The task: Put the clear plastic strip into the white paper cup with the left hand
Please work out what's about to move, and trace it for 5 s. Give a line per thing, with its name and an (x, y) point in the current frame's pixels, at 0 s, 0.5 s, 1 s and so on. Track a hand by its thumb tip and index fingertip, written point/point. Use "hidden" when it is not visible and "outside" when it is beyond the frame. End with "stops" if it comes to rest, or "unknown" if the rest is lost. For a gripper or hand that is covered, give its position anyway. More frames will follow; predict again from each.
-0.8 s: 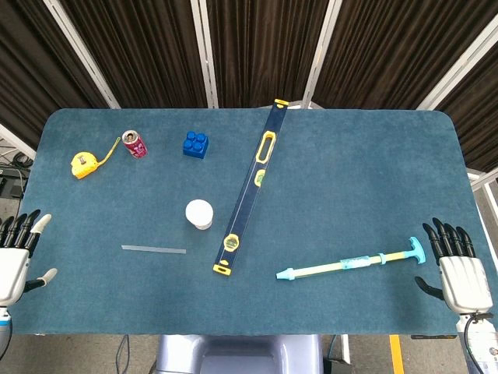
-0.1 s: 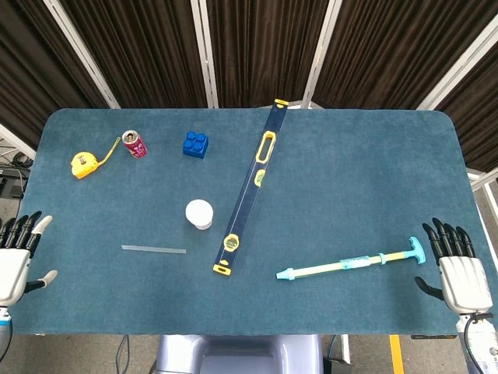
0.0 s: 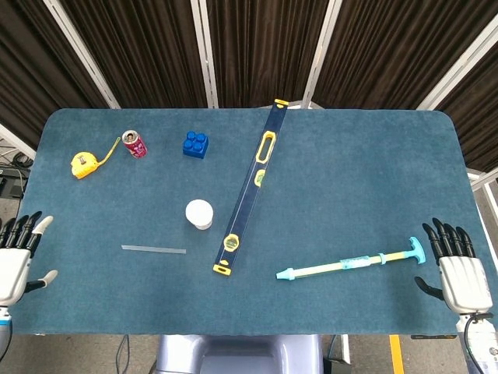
clear plastic strip: (154, 249) (154, 249) (154, 249) (154, 249) (155, 249) (156, 249) (161, 238) (180, 210) (203, 199) (207, 205) (209, 208)
left hand: (57, 272)/(52, 217) (76, 263)/(75, 235) (108, 255)/(110, 242) (141, 252)/(143, 243) (156, 251)/(159, 245) (160, 252)/(162, 247) (167, 242)/(168, 236) (185, 212)/(186, 206) (206, 200)/(206, 193) (209, 206)/(209, 199) (193, 216)/(195, 203)

